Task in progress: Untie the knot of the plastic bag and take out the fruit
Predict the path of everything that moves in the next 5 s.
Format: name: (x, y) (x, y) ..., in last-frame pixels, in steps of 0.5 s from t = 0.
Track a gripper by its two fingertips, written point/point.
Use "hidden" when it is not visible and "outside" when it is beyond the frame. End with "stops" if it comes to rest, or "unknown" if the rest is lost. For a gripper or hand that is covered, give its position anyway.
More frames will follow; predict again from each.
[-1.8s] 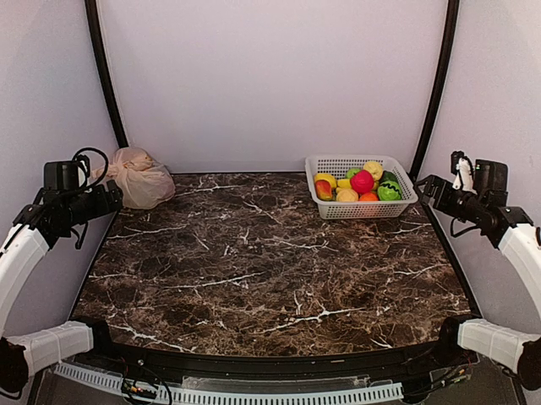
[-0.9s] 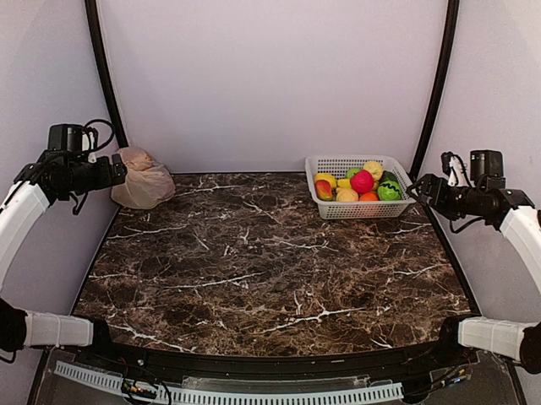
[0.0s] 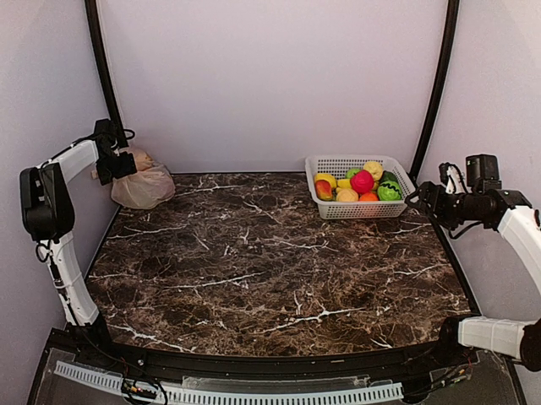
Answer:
banana-print plastic bag: (140, 179) (141, 178) (141, 177) (126, 179) (171, 195) (203, 222) (228, 258) (259, 258) (265, 265) (254, 272) (252, 273)
robot's left gripper: (112, 180)/(133, 172) (113, 175)/(130, 167) (128, 175)/(130, 174) (122, 160)/(122, 159) (145, 153)/(146, 153) (195, 188)/(196, 188) (228, 225)/(229, 225) (260, 224)/(261, 224) (264, 235)/(268, 238) (217, 209)/(242, 216) (196, 248)/(226, 249)
robot's right gripper: (406, 200)/(427, 214) (403, 198)/(423, 214) (397, 199)/(417, 215) (398, 197)/(418, 213) (399, 196)/(418, 210) (402, 197)/(422, 211) (397, 204)/(414, 216) (395, 208)/(411, 221) (392, 213)/(409, 225) (374, 218)/(393, 223) (312, 230)/(335, 223)

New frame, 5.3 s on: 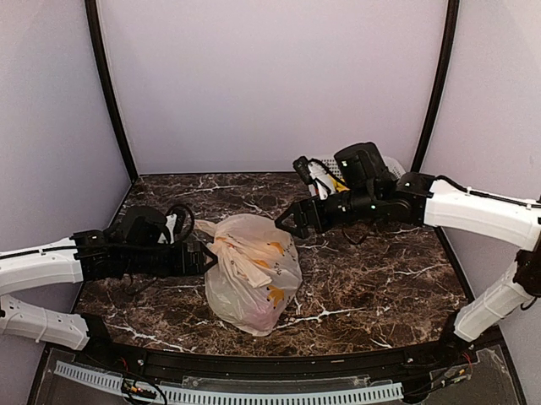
banana-print plastic bag: (252, 273) (252, 273) (252, 273) (253, 273) (259, 268) (267, 265) (269, 276) (270, 278) stops
robot's left gripper: (188, 263)/(217, 259) (205, 266)/(224, 260) (210, 271)/(225, 268) (215, 271)/(222, 270) (229, 256)/(230, 256) (244, 245)/(250, 246) (236, 227)/(256, 234) (251, 237)/(268, 244) (258, 243)/(267, 247) (262, 243)/(263, 243) (256, 241)/(256, 242)
robot's right gripper: (276, 224)/(300, 214) (237, 212)/(258, 199) (227, 234)/(244, 218) (225, 252)/(240, 236) (251, 233)/(251, 233) (272, 245)/(272, 245) (277, 247)/(277, 247) (278, 249)/(278, 249) (279, 248)/(279, 248) (287, 242)/(287, 242) (301, 240)/(301, 240)

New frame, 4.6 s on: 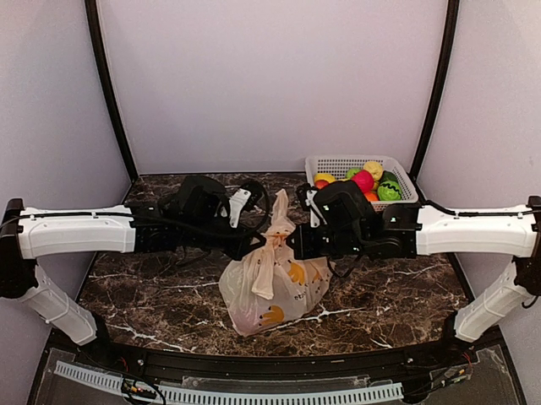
banana-print plastic bag: (274, 278) (274, 280) (275, 282) (275, 283) (275, 283) (276, 280) (283, 267) (282, 271) stops
robot's left gripper: (262, 240)/(263, 240) (254, 246)/(254, 246) (254, 247)/(255, 247) (255, 247)/(256, 247) (256, 245)/(257, 246) (256, 242)/(256, 242) (259, 228)/(259, 228) (248, 241)/(249, 241) (244, 206)/(264, 217) (262, 224)/(280, 238) (267, 228)/(276, 235)
robot's right gripper: (288, 240)/(289, 240) (302, 242)/(302, 242) (292, 229)/(316, 226) (280, 233)/(303, 224) (281, 232)/(288, 228) (290, 230)/(290, 229) (308, 215)/(308, 215) (313, 227)/(313, 227) (312, 224)/(312, 224) stops

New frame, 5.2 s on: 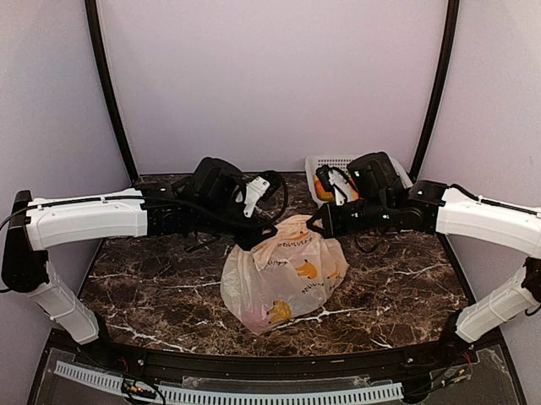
banana-print plastic bag: (283, 273) (285, 270) (292, 267) (297, 267) (297, 267) (297, 267) (297, 267) (297, 267) (297, 257) (292, 218) (292, 253)
robot's left gripper: (271, 229)/(276, 233) (274, 228)/(274, 229) (270, 208)/(270, 208) (254, 221)/(255, 221) (253, 223)/(253, 223) (257, 221)/(257, 221) (258, 224)/(259, 224) (258, 223)/(259, 224) (253, 213)/(253, 213) (232, 179)/(232, 179) (214, 227)/(220, 229)
robot's right gripper: (308, 224)/(308, 224) (310, 221)/(311, 221) (329, 209)/(329, 209) (334, 221)/(334, 221) (325, 212)/(345, 212) (316, 211)/(334, 207) (311, 210)/(324, 207) (314, 212)/(314, 212) (326, 201)/(326, 201) (342, 179)/(342, 179) (330, 240)/(333, 240)

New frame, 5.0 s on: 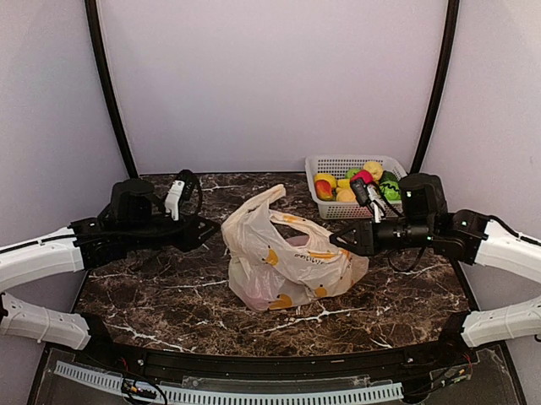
banana-print plastic bag: (292, 256) (292, 257) (292, 257) (292, 259) (289, 229) (283, 227) (262, 227) (267, 216) (266, 247) (270, 253) (275, 251)
robot's left gripper: (212, 224)/(219, 227) (227, 180)/(248, 183) (266, 184)/(293, 190) (281, 206)/(289, 209) (251, 161)/(252, 161) (217, 132)/(218, 132) (219, 140)/(219, 140) (211, 168)/(211, 169) (208, 251)/(209, 251) (193, 230)/(208, 234) (192, 250)/(208, 249)
robot's right gripper: (331, 239)/(335, 238) (319, 210)/(338, 204) (295, 229)/(313, 218) (296, 232)/(299, 230) (323, 168)/(323, 168) (332, 152)/(332, 152) (292, 152)/(292, 152) (295, 197)/(295, 197) (293, 289)/(298, 285) (271, 228)/(296, 213) (257, 251)/(287, 235)

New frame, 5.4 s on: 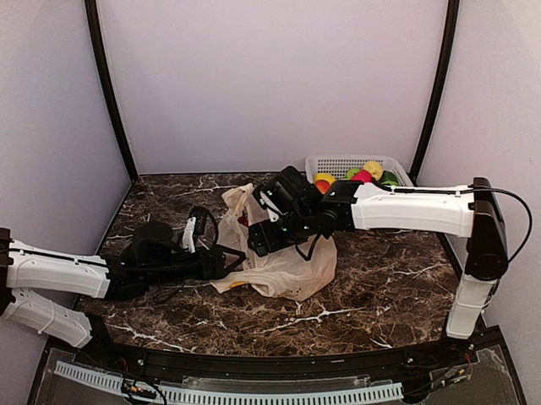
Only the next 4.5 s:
banana-print plastic bag: (279, 249) (278, 250) (278, 249) (269, 230) (269, 234) (267, 244) stops
robot's left gripper: (225, 257)/(244, 255) (241, 246)/(253, 245) (245, 248)/(246, 248) (209, 231)/(209, 231) (180, 233)/(181, 233) (178, 252)/(179, 252) (167, 196)/(194, 207) (226, 186)/(252, 206) (252, 189)/(276, 209) (260, 197)/(264, 200)
robot's right gripper: (250, 244)/(277, 235) (255, 236)/(275, 231) (259, 235)/(259, 235) (307, 197)/(307, 197) (335, 180)/(335, 180) (334, 190)/(334, 190) (323, 180)/(345, 182) (328, 204)/(352, 207) (317, 210)/(341, 214) (302, 221)/(323, 226)

